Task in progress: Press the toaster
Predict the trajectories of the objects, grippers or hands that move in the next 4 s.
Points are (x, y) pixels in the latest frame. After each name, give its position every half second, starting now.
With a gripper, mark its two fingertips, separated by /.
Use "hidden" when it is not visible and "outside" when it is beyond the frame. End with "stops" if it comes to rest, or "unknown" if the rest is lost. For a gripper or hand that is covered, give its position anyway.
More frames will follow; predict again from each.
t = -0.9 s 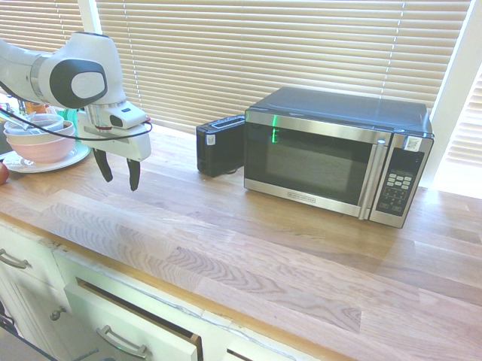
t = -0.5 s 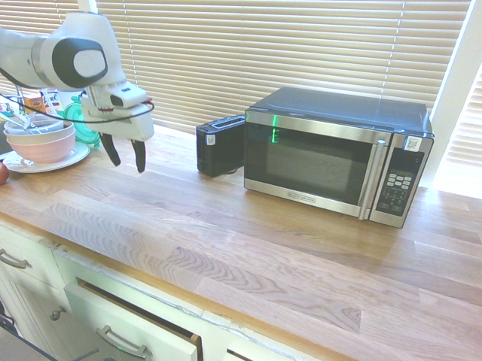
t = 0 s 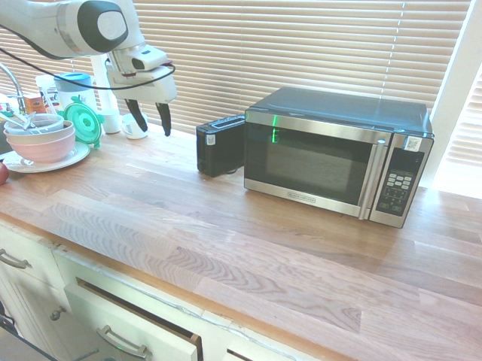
gripper: (168, 132)/(146, 128) (190, 116)/(170, 113) (202, 112)/(181, 110) (201, 111)/(184, 109) (201, 110)/(193, 109) (198, 117)/(198, 117) (201, 121)/(201, 121) (202, 128)/(202, 128) (201, 141)/(201, 141)

